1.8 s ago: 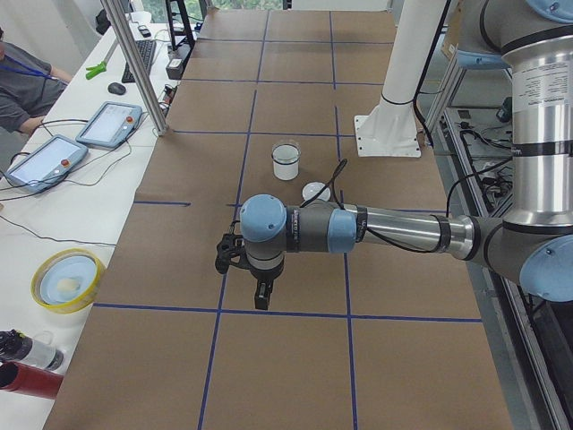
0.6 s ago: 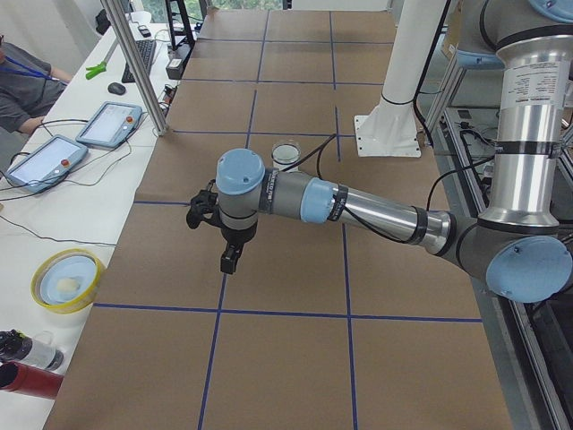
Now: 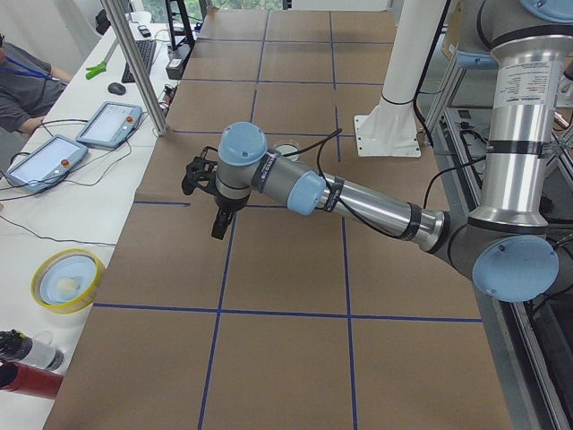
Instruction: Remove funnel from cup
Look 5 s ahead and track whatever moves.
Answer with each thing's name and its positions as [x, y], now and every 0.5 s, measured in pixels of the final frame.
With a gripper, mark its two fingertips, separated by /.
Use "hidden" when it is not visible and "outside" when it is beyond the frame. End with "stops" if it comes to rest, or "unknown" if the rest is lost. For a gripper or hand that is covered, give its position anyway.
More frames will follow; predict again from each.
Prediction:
clear glass funnel: [286, 152] [286, 152] [286, 152] [286, 152] [286, 152] [285, 150] [285, 146] [273, 133] [253, 119] [233, 139] [213, 158]
robot's left gripper: [224, 224]/[234, 196] [235, 177]/[239, 153] [259, 141]/[258, 122] [276, 145]/[273, 128] [285, 150]/[283, 134] [285, 147]/[284, 139] [285, 141]/[285, 141] [279, 122]/[279, 121] [245, 106]/[245, 105] [205, 121]/[204, 120] [185, 157]/[184, 156]

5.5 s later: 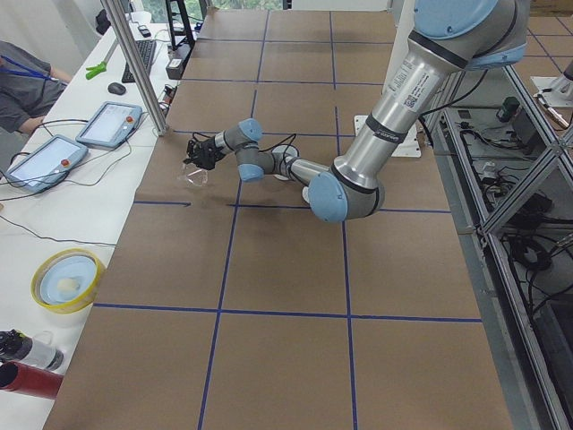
robot's left gripper: [190, 165]/[188, 164] [196, 169]/[190, 159] [211, 165]/[202, 143] [237, 144]/[233, 123] [271, 137]/[269, 117] [307, 168]/[305, 149] [320, 192]/[318, 173] [320, 198]/[318, 180] [319, 196]/[317, 181] [319, 195]/[317, 182] [318, 191]/[317, 184]

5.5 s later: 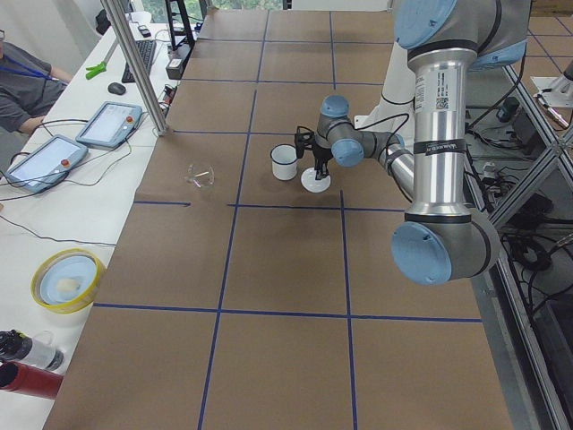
white round lid: [315, 180] [304, 168] [293, 157] [281, 145] [281, 146] [281, 148] stops
robot's left gripper: [318, 180]/[317, 172] [315, 151]/[314, 144] [295, 133]/[294, 126] [282, 143]/[281, 137] [283, 146]/[281, 140] [284, 148]/[283, 142] stops

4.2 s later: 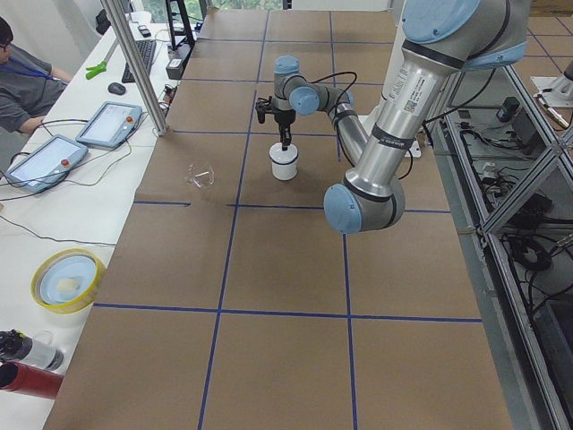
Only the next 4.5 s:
robot's left gripper: [285, 150]/[284, 145] [285, 150]/[284, 144] [285, 152]/[284, 146] [286, 152]/[283, 138] [276, 149]/[276, 131] [249, 183]/[256, 161] [247, 264]/[257, 236] [274, 320]/[279, 286] [274, 323]/[277, 289] [266, 317]/[272, 283]

